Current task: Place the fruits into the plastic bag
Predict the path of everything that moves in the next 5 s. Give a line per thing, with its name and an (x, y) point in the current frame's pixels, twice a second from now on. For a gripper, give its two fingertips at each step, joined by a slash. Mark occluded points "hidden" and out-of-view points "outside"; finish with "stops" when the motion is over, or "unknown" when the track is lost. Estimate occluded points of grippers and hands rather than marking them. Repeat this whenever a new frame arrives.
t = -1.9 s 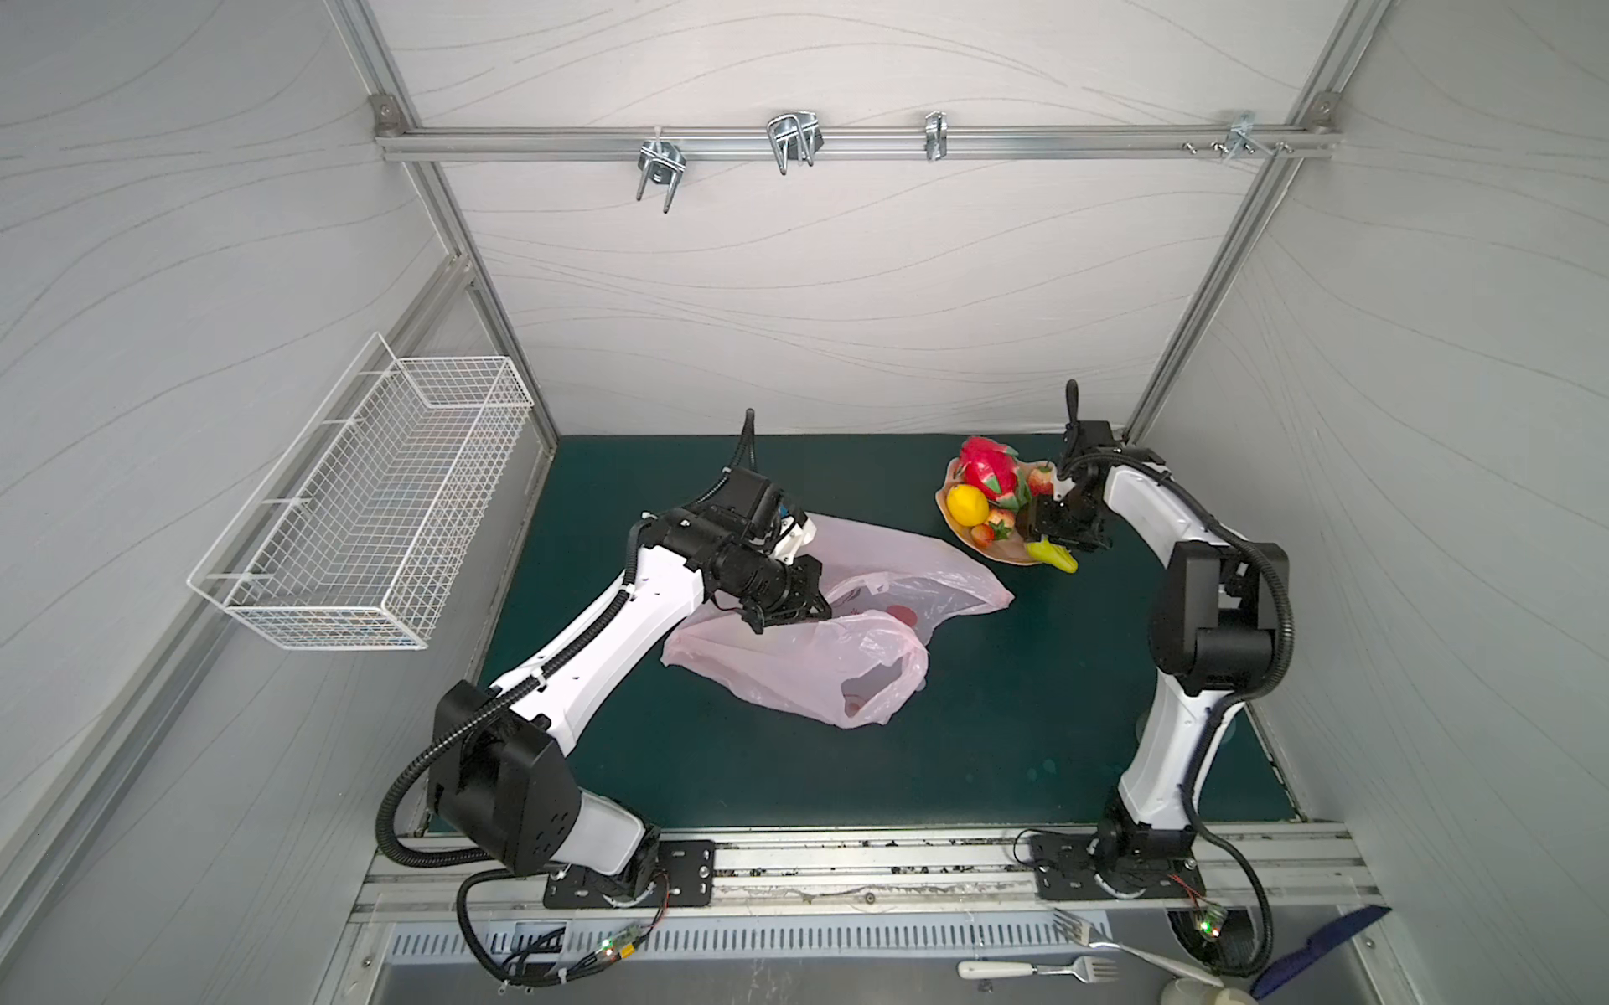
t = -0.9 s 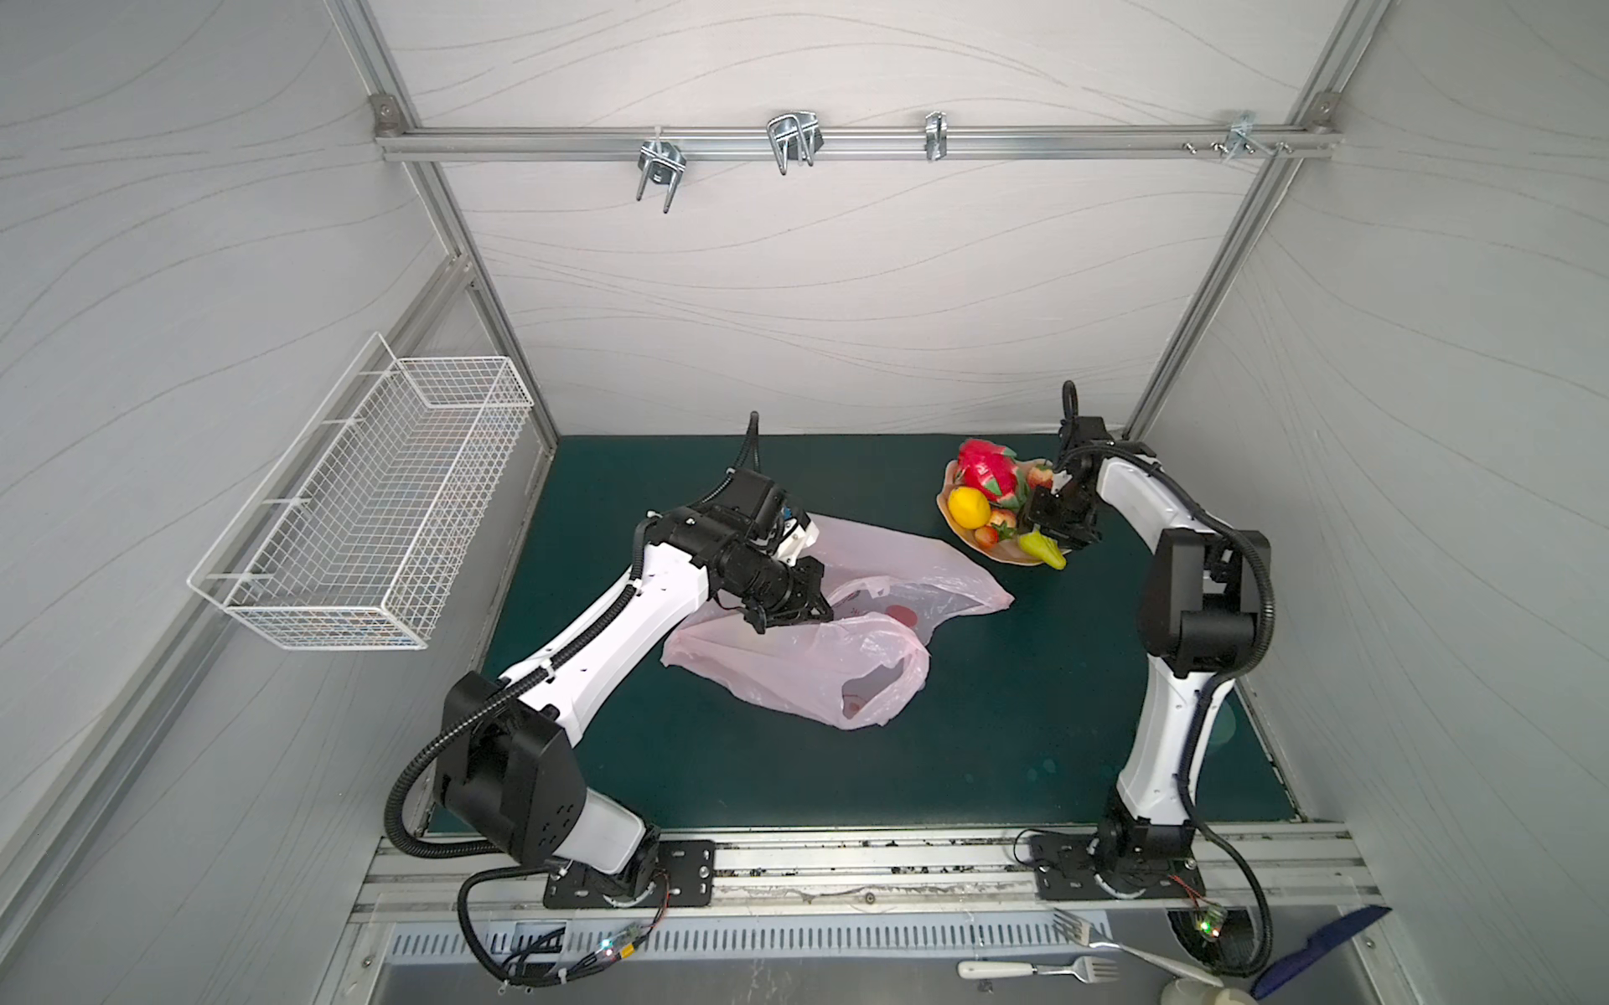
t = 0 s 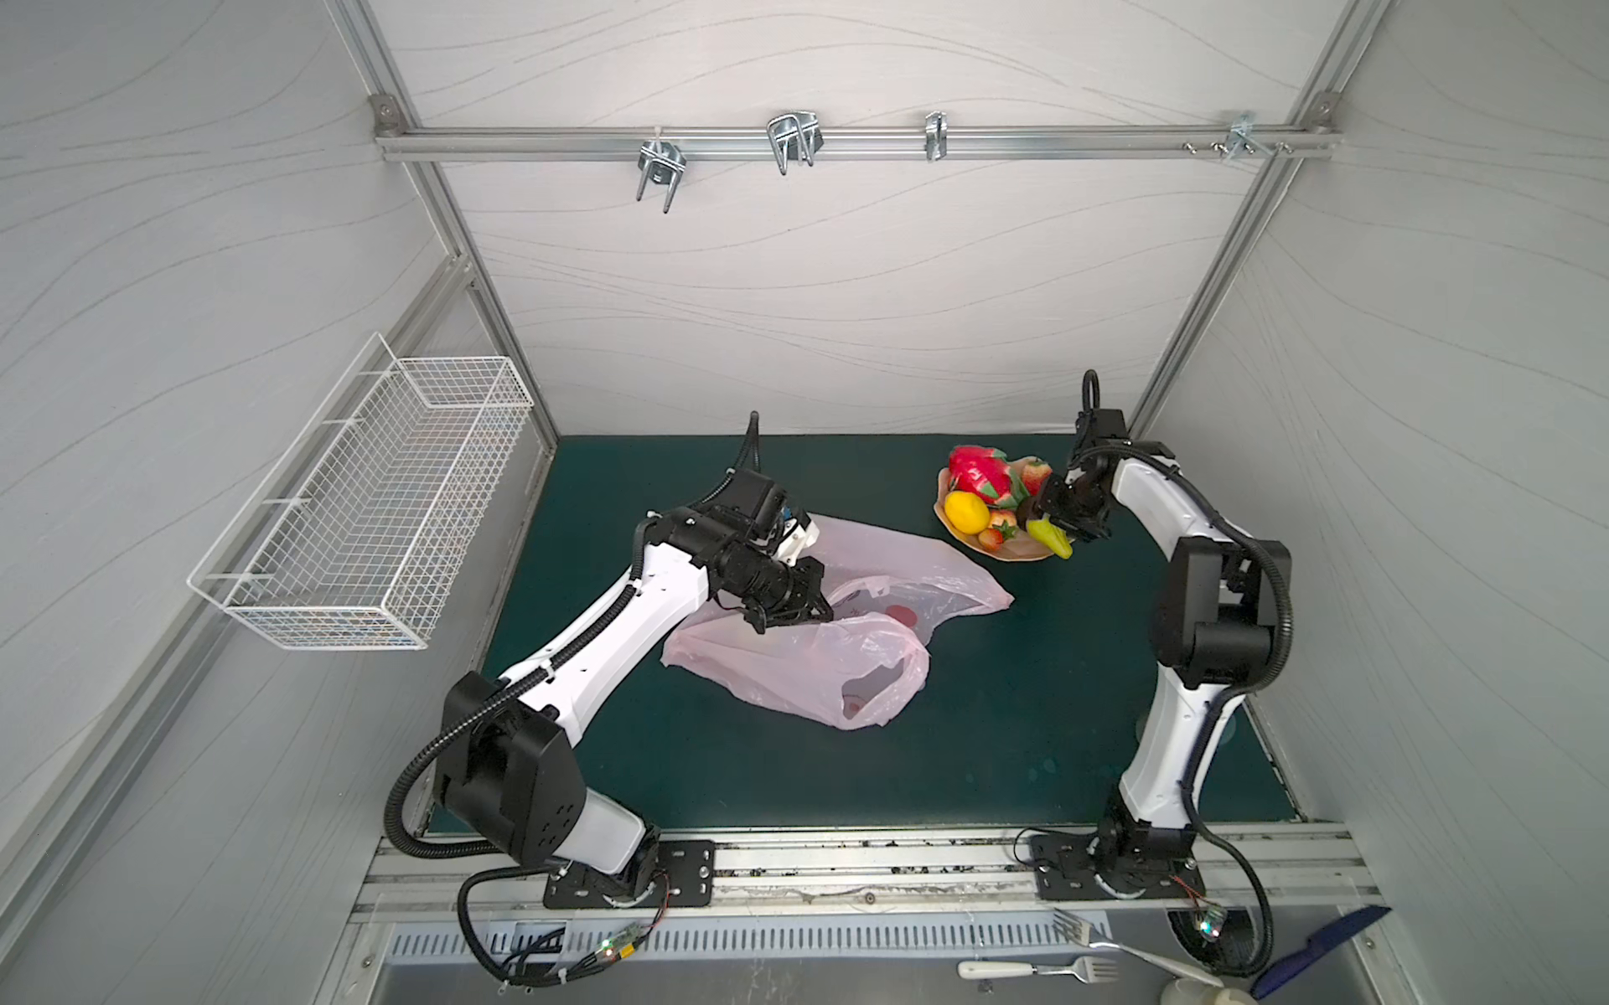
yellow-green pear: (1048, 535) (1048, 535) (1052, 533) (1051, 548) (1045, 543) (1039, 538) (1029, 525) (1018, 509) (1019, 507) (1033, 530) (1033, 538)
robot's right gripper: (1032, 516)/(1062, 531) (1033, 515)/(1062, 531) (1037, 511)/(1065, 527) (1037, 532)/(1066, 549) (1028, 524)/(1055, 543) (1016, 514)/(1063, 546) (1010, 474)/(1057, 500) (960, 470)/(1011, 471) (968, 482)/(1018, 478) (989, 504)/(1040, 507) (1000, 522)/(1052, 531)

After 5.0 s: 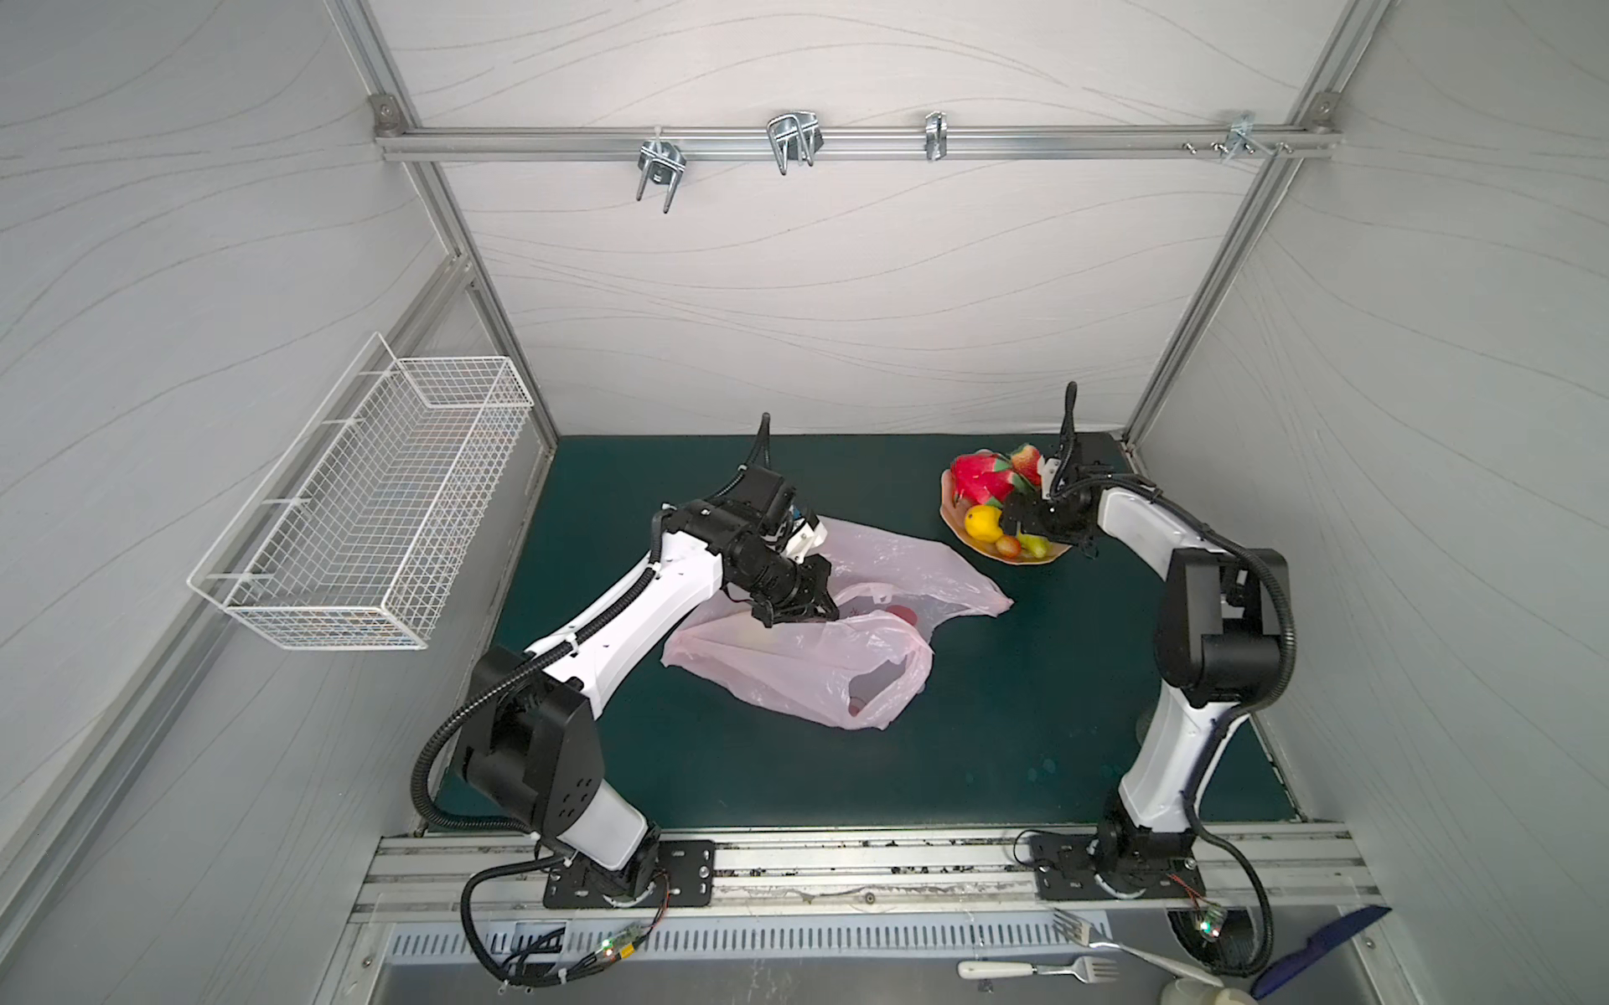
yellow-green pear: (1033, 538) (1033, 536) (1034, 536) (1037, 537) (1046, 536) (1054, 534) (1052, 546) (996, 615) hidden hidden hidden
robot's right gripper: (1000, 522)/(1052, 531) (1003, 490)/(1056, 499) (1008, 521)/(1061, 531) (1014, 532)/(1059, 543) (1025, 531)/(1059, 539) (1046, 516)/(1079, 526) (1048, 514)/(1079, 527) (1001, 615)/(1019, 636) (916, 630)/(929, 654) (834, 608)/(847, 631) (813, 599)/(839, 640)

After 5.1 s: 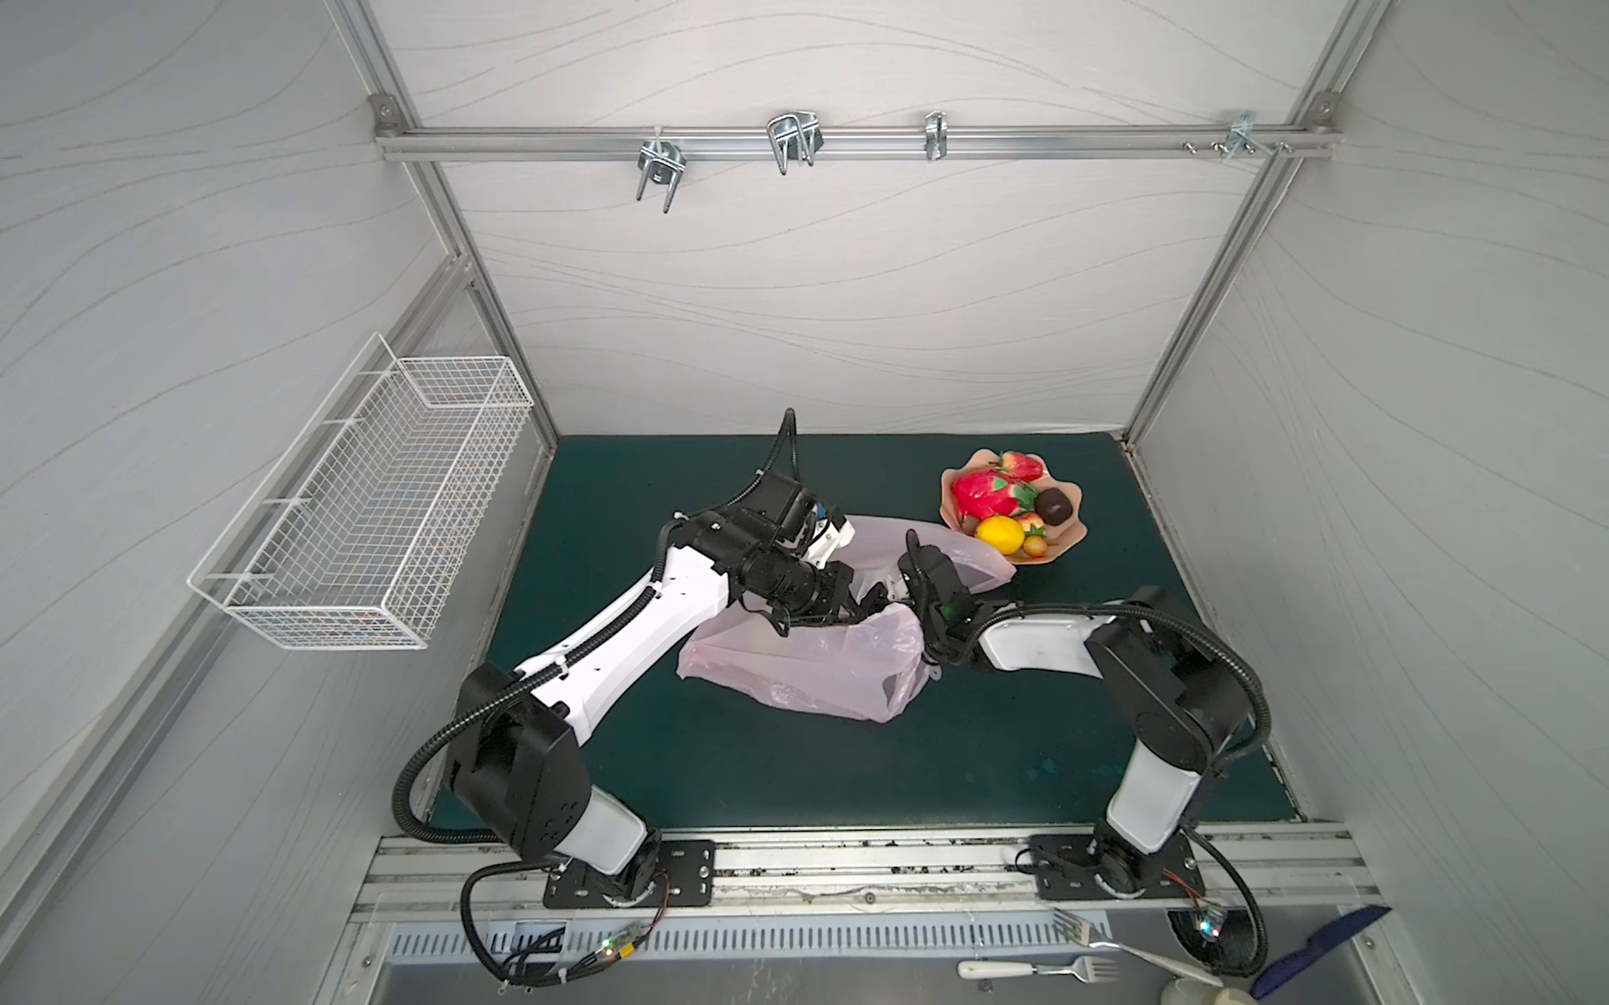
robot's right gripper: (817, 604)/(844, 647) (846, 608)/(877, 652) (901, 624)/(940, 665) (945, 617)/(984, 656) (975, 581)/(1008, 620) (1005, 555)/(1052, 587) (999, 554)/(1053, 579) (990, 534)/(1045, 557) (981, 520)/(1031, 548) (975, 525)/(1023, 556) (978, 527)/(1019, 555)

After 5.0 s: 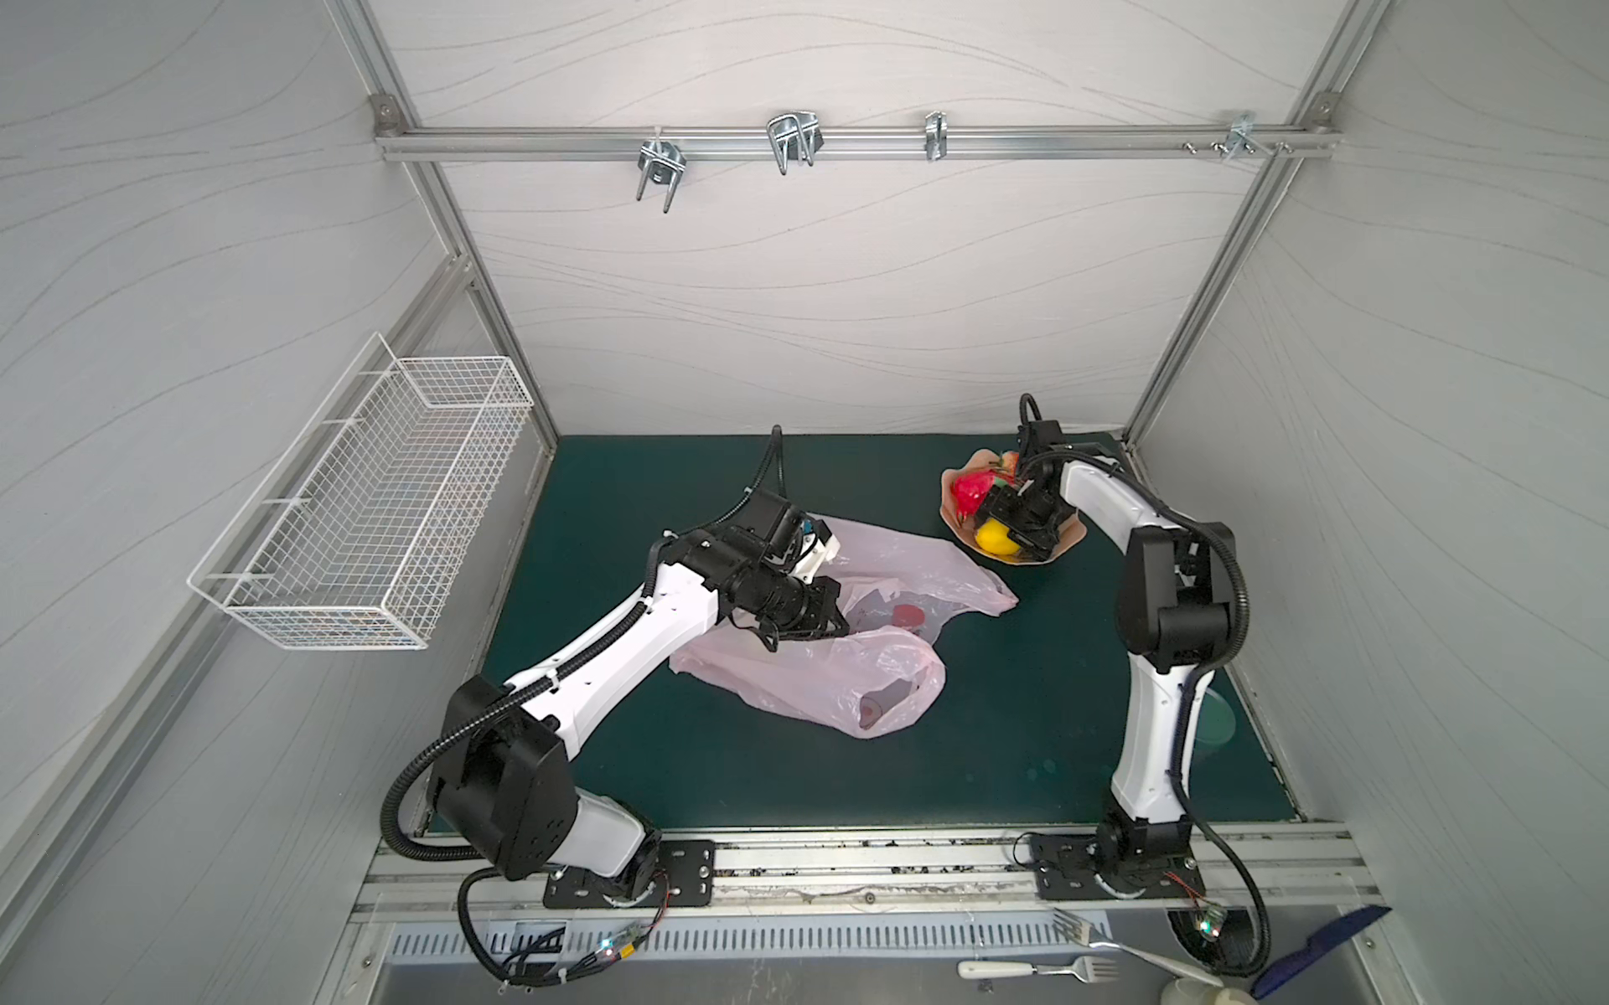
yellow lemon: (998, 535) (1001, 538) (1006, 540) (1011, 537) (1018, 543) (1022, 573) (1023, 615) (997, 647) (952, 649) (894, 631) hidden
robot's right gripper: (978, 527)/(1019, 555) (982, 531)/(1016, 554) (986, 533)/(1020, 555) (993, 523)/(1027, 546) (999, 528)/(1032, 551) (1008, 553)/(1041, 577) (1008, 607)/(1036, 633) (986, 639)/(1007, 667) (930, 638)/(946, 668) (877, 640)/(892, 670) (821, 606)/(835, 635)

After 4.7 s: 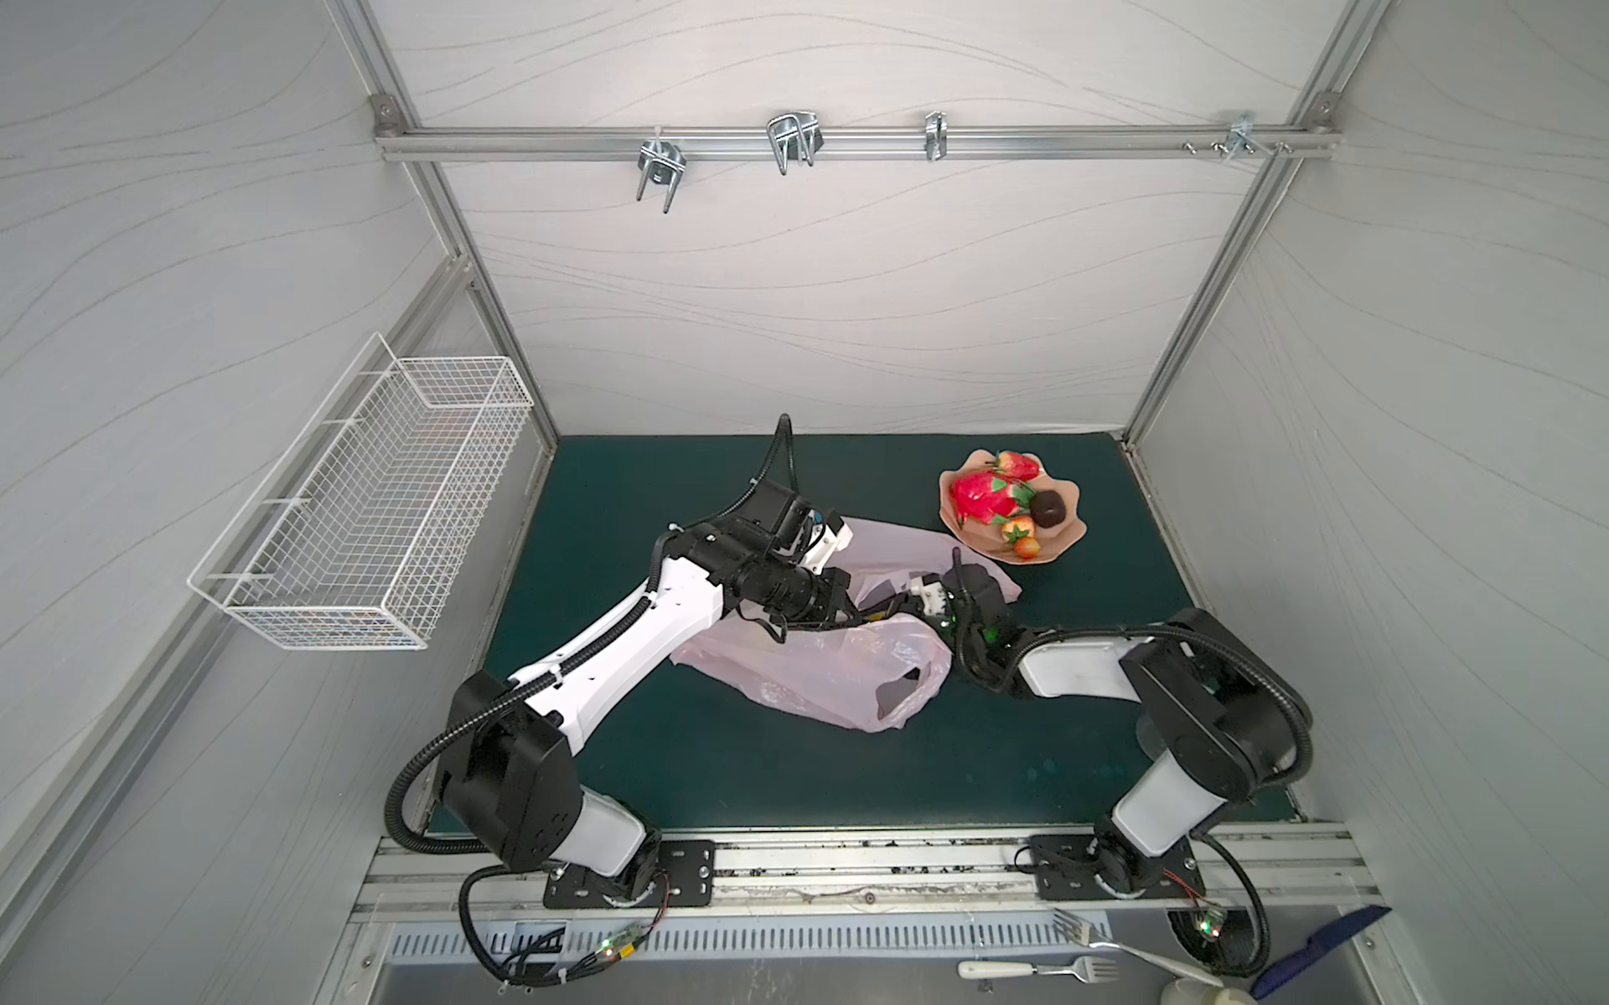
yellow lemon: (870, 623) hidden hidden (809, 651) stops
robot's right gripper: (852, 621)/(867, 650) (806, 605)/(822, 634) (802, 612)/(830, 652) (808, 612)/(842, 651) (836, 626)/(873, 664) (860, 629)/(898, 668) (919, 622)/(962, 662) (942, 618)/(987, 658) (971, 589)/(1017, 629) (988, 572)/(1039, 607) (1011, 533)/(1067, 556)

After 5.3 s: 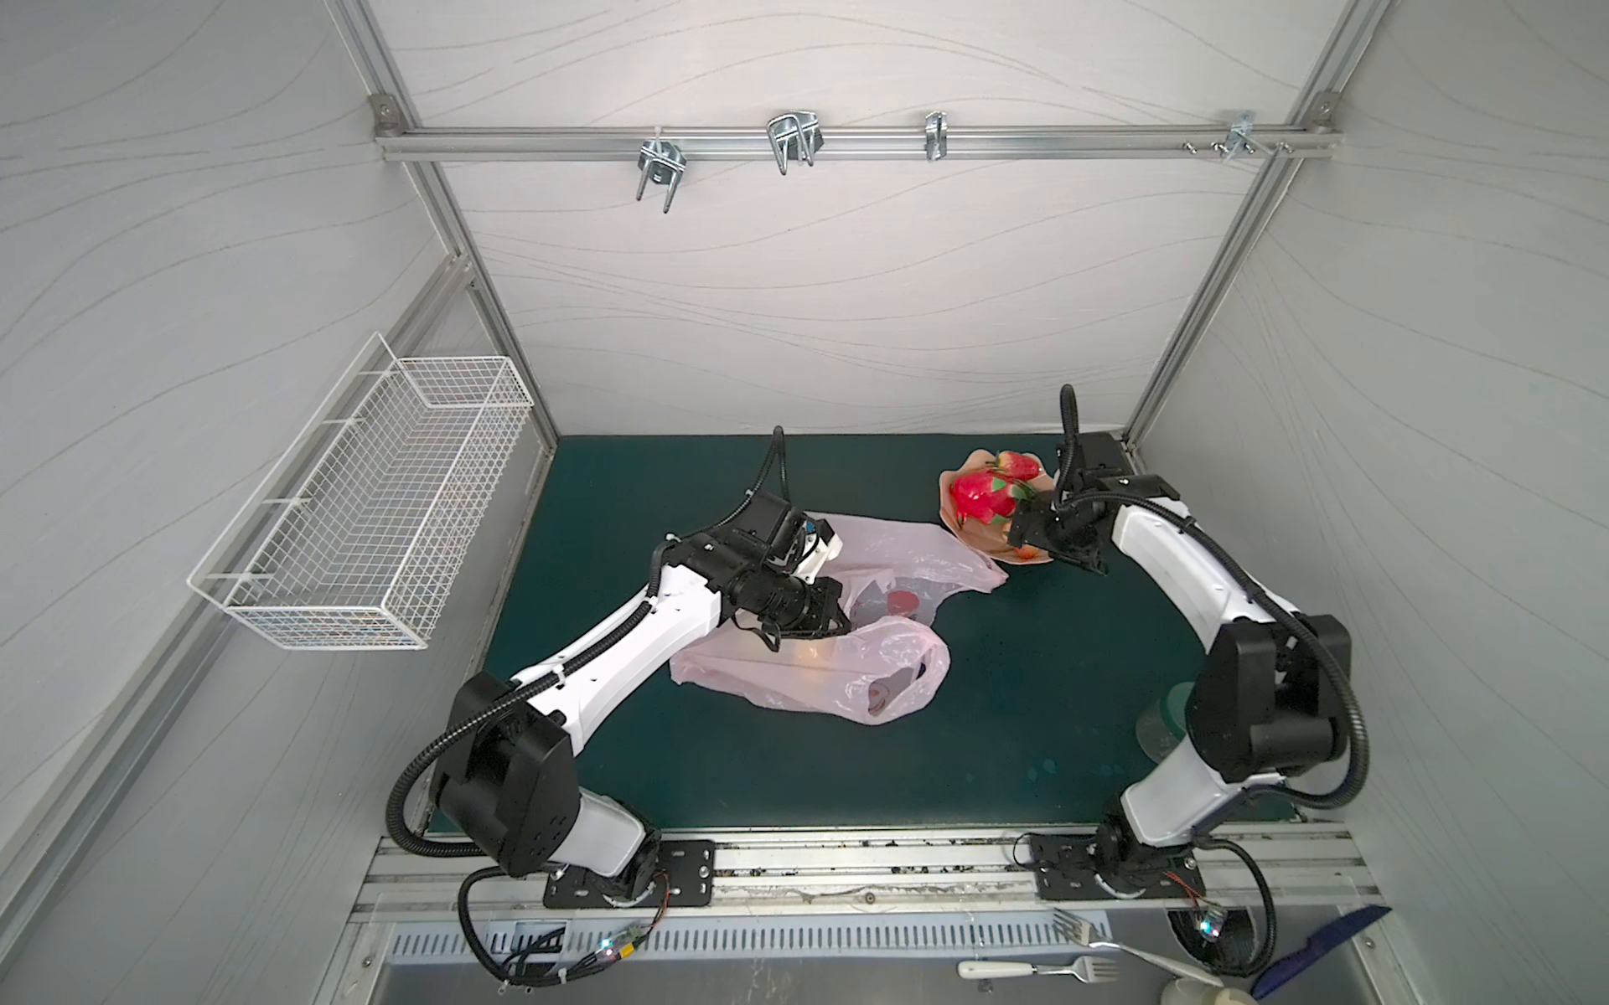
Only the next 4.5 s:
small red-orange fruit: (1026, 548) (1026, 548) hidden hidden hidden hidden hidden (1013, 633) (1001, 635) (970, 630)
robot's right gripper: (1013, 537)/(1063, 555) (1014, 542)/(1052, 551) (1013, 544)/(1046, 551) (1018, 546)/(1040, 550) (1020, 532)/(1042, 538) (1022, 522)/(1044, 530) (1017, 560)/(1036, 572) (1009, 611)/(1025, 627) (995, 630)/(1007, 649) (961, 619)/(971, 639)

